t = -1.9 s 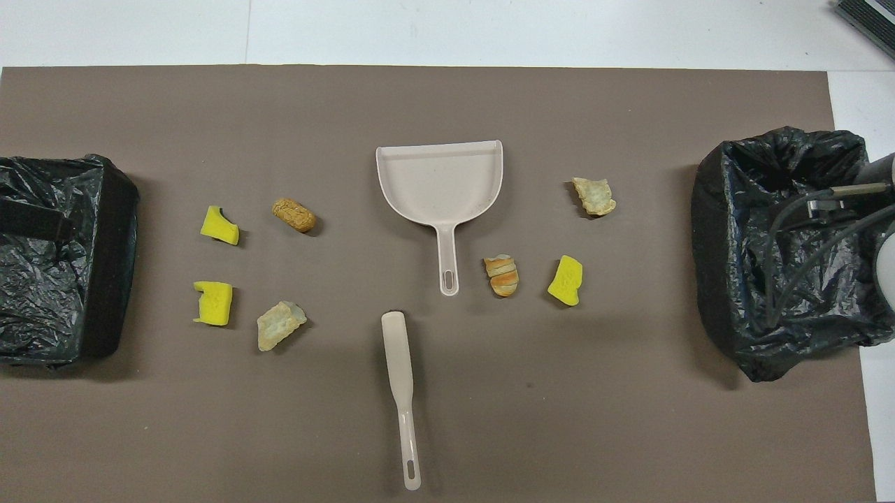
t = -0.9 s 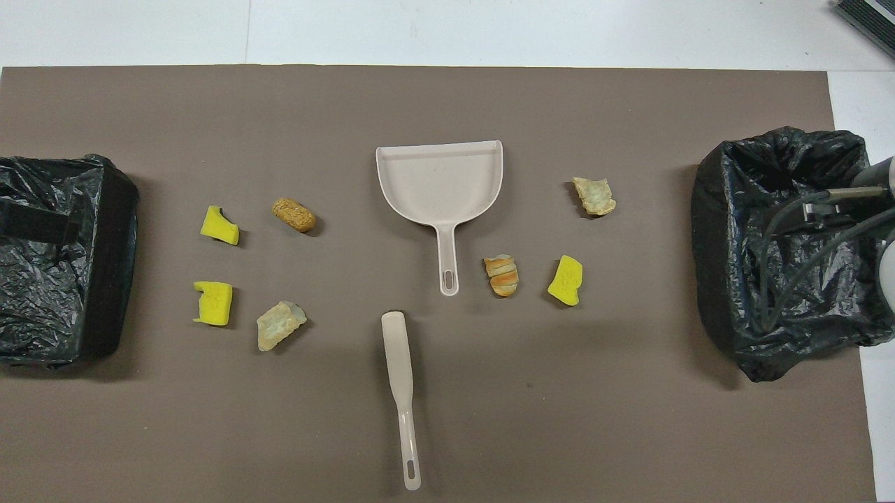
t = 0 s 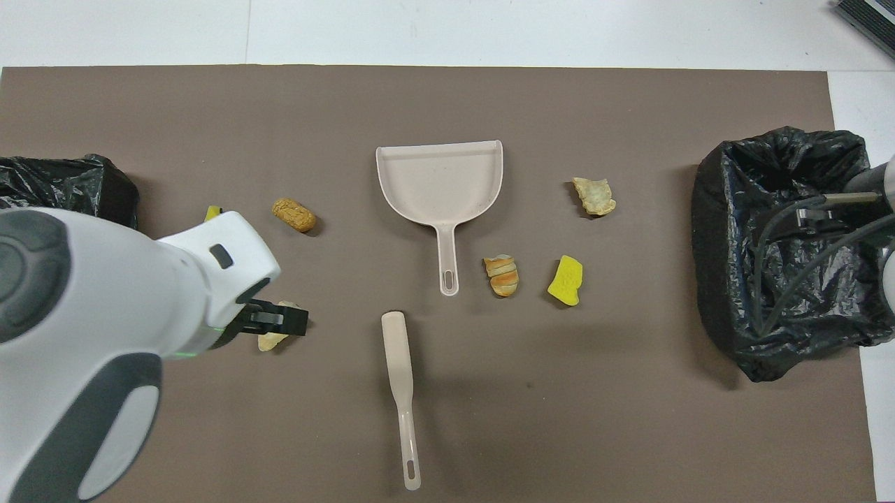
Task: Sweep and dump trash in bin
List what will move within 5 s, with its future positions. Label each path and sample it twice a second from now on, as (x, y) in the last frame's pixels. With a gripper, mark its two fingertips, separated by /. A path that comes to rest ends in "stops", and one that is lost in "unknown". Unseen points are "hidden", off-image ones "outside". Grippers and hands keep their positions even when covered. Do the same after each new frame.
beige dustpan: (441, 198) (441, 198) (441, 198) (441, 198) (441, 198) (441, 198) (441, 198) (447, 190) (459, 174) (472, 158) (469, 200)
beige hand brush: (401, 397) (401, 397) (400, 395) (397, 391) (371, 377) (278, 338) (190, 322) (195, 338) (236, 348) (258, 340) (177, 284)
notched yellow sponge piece: hidden (213, 303) (213, 303) (213, 303) (213, 303) (213, 303) (213, 303) (229, 302) (262, 300) (291, 293) (289, 289)
large pale bread chunk: (280, 324) (280, 324) (280, 324) (280, 324) (280, 324) (280, 324) (280, 324) (286, 326) (298, 330) stops
robot's left gripper: (284, 318)/(211, 309) (391, 379)/(329, 375) (434, 428)/(382, 425) (417, 431)/(398, 432) (377, 403)/(362, 406) (275, 359)/(258, 365) (197, 353)/(181, 360) (206, 379)/(190, 386) (254, 381)/(239, 386) (276, 372)/(260, 376) (189, 316)/(172, 320)
robot's right gripper: (829, 237)/(756, 238) (821, 239)/(750, 240) (748, 217)/(682, 221) (637, 209)/(577, 214) (551, 219)/(495, 222) (468, 255)/(416, 255) (466, 267)/(432, 268) (461, 256)/(434, 258) (468, 243)/(452, 244) (519, 208)/(504, 216) (536, 220)/(529, 235)

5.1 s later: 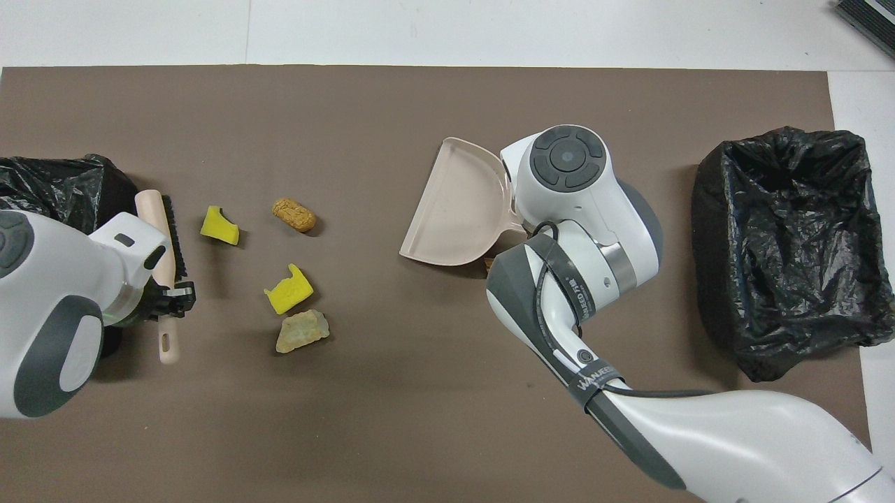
beige dustpan: (468, 208) (473, 226) (466, 247) (463, 249) (461, 250) (460, 250) (458, 255) (447, 261) (438, 263) stops
beige hand brush: (161, 274) (153, 267) (261, 269) (300, 280) (367, 306) (381, 327) (296, 366) (272, 368) (301, 355) (375, 335) (396, 342)
small yellow sponge piece: (220, 226) (220, 226) (298, 232) (336, 242) (412, 263) (436, 270) (434, 275) (425, 281) (417, 282) (435, 271) (446, 257)
notched yellow sponge piece: (288, 289) (288, 289) (289, 289) (308, 291) (329, 293) (334, 293) (334, 293) (335, 293) (348, 282) (388, 244) (411, 236)
brown oval nugget: (294, 214) (294, 214) (311, 209) (345, 210) (385, 211) (397, 211) (393, 218) (380, 225) (372, 225) (364, 218) (363, 216)
large pale bread chunk: (302, 331) (302, 331) (302, 331) (304, 332) hidden hidden (308, 328) (309, 328) (326, 319) (403, 284) (422, 280)
robot's left gripper: (178, 310)/(161, 314) (197, 295)/(182, 297) (268, 304)/(253, 303) (340, 330)/(325, 328) (388, 348)/(373, 346) (369, 383)/(353, 386) (309, 399)/(293, 406) (301, 392)/(287, 401) (356, 366)/(343, 374) (394, 366)/(379, 368) (421, 374)/(406, 375)
robot's right gripper: (539, 221)/(533, 237) (548, 220)/(550, 237) (534, 224)/(536, 240) (528, 224)/(531, 241) (527, 224)/(529, 241) (529, 226)/(531, 242) (524, 226)/(527, 243) (512, 228)/(516, 244) (498, 233)/(501, 250) stops

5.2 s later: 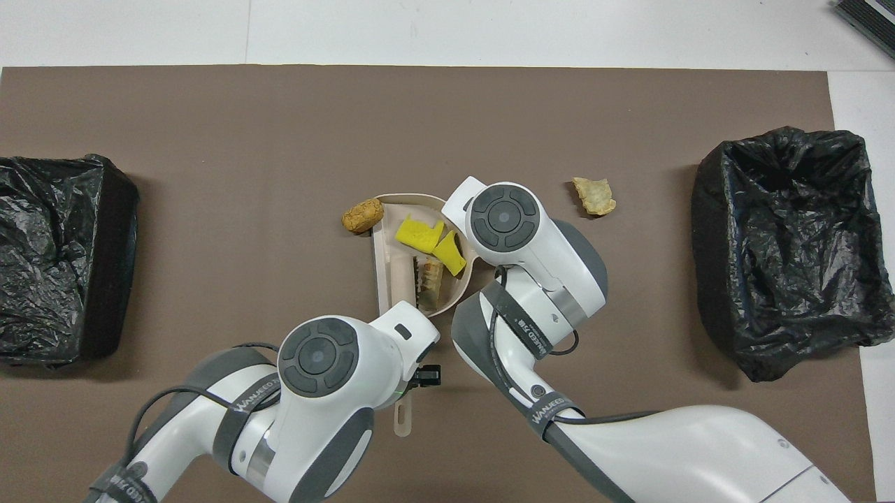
beige dustpan: (434, 257) (436, 255) (439, 256) (443, 255) (455, 244) (510, 216) (587, 195) (703, 186) (785, 198) (870, 234) (885, 252)
beige hand brush: (403, 344) (355, 314) (357, 302) (366, 295) (363, 302) (372, 340) (388, 401) (400, 424) stops
small yellow sponge piece: (449, 253) (451, 253) (455, 256) (458, 258) (470, 252) (526, 223) (607, 202) (721, 194) (805, 208) (891, 246) (878, 272)
notched yellow sponge piece: (418, 233) (420, 230) (430, 232) (441, 233) (457, 219) (510, 189) (589, 167) (702, 156) (786, 168) (878, 202) (874, 225)
brown oval nugget: (362, 215) (365, 212) (388, 215) (413, 218) (428, 209) (481, 181) (557, 159) (668, 149) (749, 160) (838, 196) (837, 217)
large pale bread chunk: (428, 279) (420, 277) (423, 278) (428, 278) (439, 269) (495, 242) (573, 223) (686, 217) (767, 230) (853, 259) (847, 275)
robot's left gripper: (411, 377)/(396, 377) (325, 328)/(310, 328) (322, 312)/(308, 310) (375, 333)/(361, 329) (364, 335)/(348, 335) (386, 376)/(370, 378) (402, 451)/(386, 452) (412, 462)/(397, 464) (427, 454)/(387, 456) (392, 362)/(333, 361) (263, 289)/(190, 277)
robot's right gripper: (503, 235)/(504, 252) (509, 236)/(511, 252) (512, 237)/(514, 253) (514, 237)/(515, 254) (523, 227)/(525, 244) (585, 193)/(587, 210) (684, 171)/(687, 189) (813, 163)/(815, 182) outside outside outside

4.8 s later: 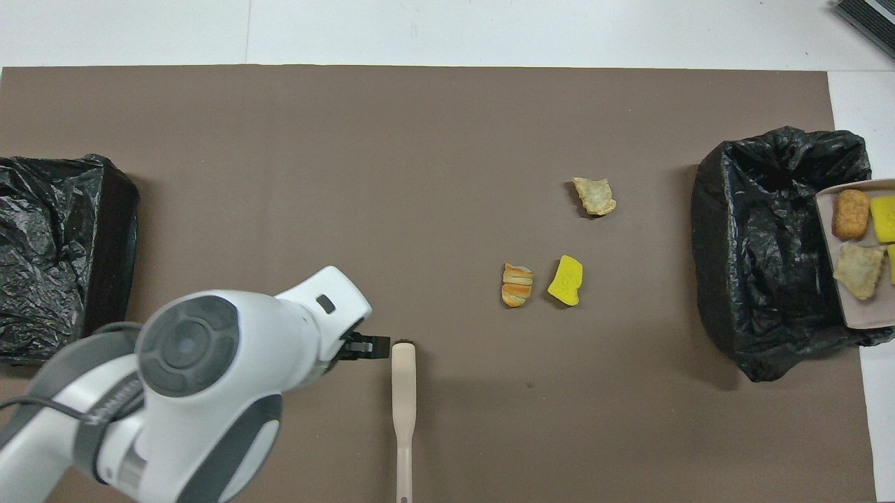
beige dustpan: (884, 251) (886, 254) (834, 238) (747, 224) (636, 207) (546, 198) (474, 191) (443, 206) (418, 219) stops
small yellow sponge piece: (894, 263) (854, 285) hidden hidden hidden (853, 298) stops
notched yellow sponge piece: (889, 218) (853, 236) hidden hidden hidden (845, 238) stops
brown oval nugget: (850, 214) (819, 221) hidden (808, 224) hidden (808, 224) stops
large pale bread chunk: (859, 270) (830, 282) (801, 282) (793, 286) hidden (792, 288) stops
robot's left gripper: (325, 314)/(259, 307) (151, 265)/(69, 249) (95, 241)/(9, 223) (80, 238)/outside (74, 238)/outside (74, 238)/outside (74, 238)/outside (74, 238)/outside (74, 238)/outside (75, 239)/outside (104, 242)/(21, 221)
robot's right gripper: outside outside outside (815, 223)/(810, 243) (684, 243)/(673, 258) (584, 261)/(569, 271) (493, 266)/(476, 269) (425, 283)/(408, 283) (448, 265)/(405, 265) (450, 342)/(393, 347) (426, 445)/(370, 448)

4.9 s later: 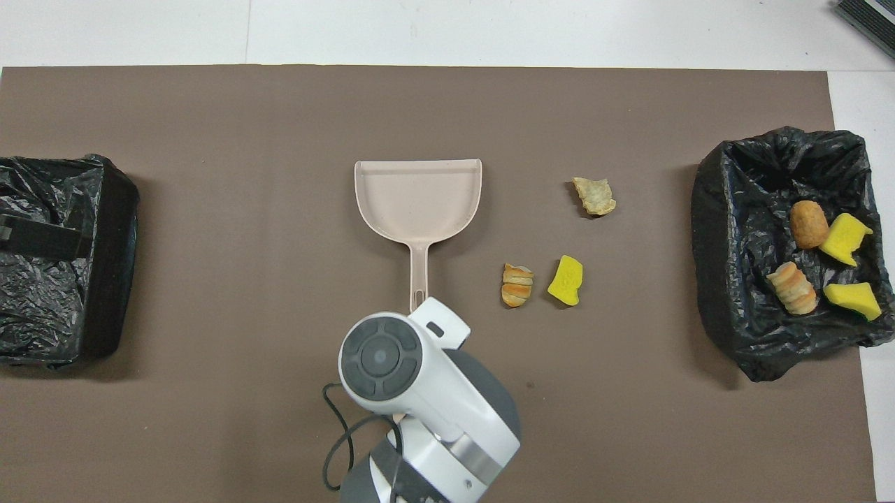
beige dustpan: (418, 217) (418, 217) (418, 217) (418, 217) (418, 216) (419, 212) (421, 203) (410, 247) (399, 287) (399, 289) (403, 293)
beige hand brush: (404, 425) (404, 425) (413, 421) (453, 405) (504, 378) (597, 311) (638, 273) (610, 257) (559, 253) (507, 270) (482, 278)
small pale bread chunk: (593, 196) (593, 196) (593, 196) (593, 196) (593, 196) (593, 196) (593, 196) (560, 207) (509, 226) (460, 247) (429, 265)
robot's left gripper: (83, 245)/outside (238, 236)/(165, 216) (391, 260)/(332, 252) (441, 272)/(389, 268) (431, 279)/(395, 277) (411, 270)/(394, 266) (367, 291)/(352, 280) (339, 307)/(330, 292) (332, 325)/(324, 309) stops
robot's right gripper: (431, 425)/(375, 429) (432, 466)/(384, 468) (417, 469)/(401, 470) (455, 444)/(439, 442) (551, 393)/(535, 392) (635, 323)/(619, 324) (673, 263)/(658, 266) (640, 261)/(627, 266) (571, 284)/(558, 290) (496, 316)/(484, 323) (504, 310)/(492, 317)

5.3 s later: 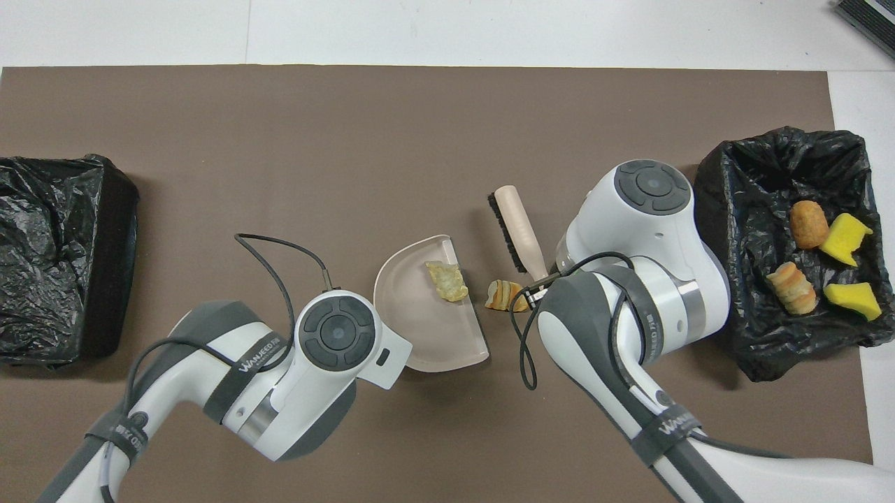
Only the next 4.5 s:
beige dustpan: (418, 310) (422, 324) (422, 324) (422, 324) (413, 320) (391, 305) (357, 288) (181, 276) (37, 269) (1, 290)
beige hand brush: (540, 267) (593, 279) (625, 312) (593, 320) (504, 333) (491, 328) (522, 317) (466, 358) (431, 385) (429, 384)
striped croissant piece: (508, 296) (508, 296) (508, 296) (508, 296) (436, 309) (368, 302) (334, 280) (165, 263) hidden hidden
curved yellow sponge piece: hidden (565, 279) (565, 279) (552, 283) (471, 306) (423, 308) (406, 293) (236, 287) (81, 282) (26, 289)
small pale bread chunk: (446, 281) (452, 294) (452, 295) (452, 295) (423, 301) (406, 291) (388, 271) (220, 257) (62, 251) (8, 256)
robot's left gripper: (344, 340)/(340, 323) (347, 352)/(344, 334) (347, 352)/(344, 335) (347, 352)/(343, 334) (342, 350)/(338, 333) (314, 330)/(311, 313) (229, 298)/(228, 279) (56, 284)/(56, 263) outside outside
robot's right gripper: (557, 302)/(544, 307) (610, 316)/(595, 319) (636, 350)/(621, 350) (566, 359)/(551, 361) (467, 379)/(453, 384) (525, 360)/(511, 364) (535, 357)/(520, 361) (471, 401)/(455, 403) (436, 423)/(422, 424) (451, 405)/(412, 408)

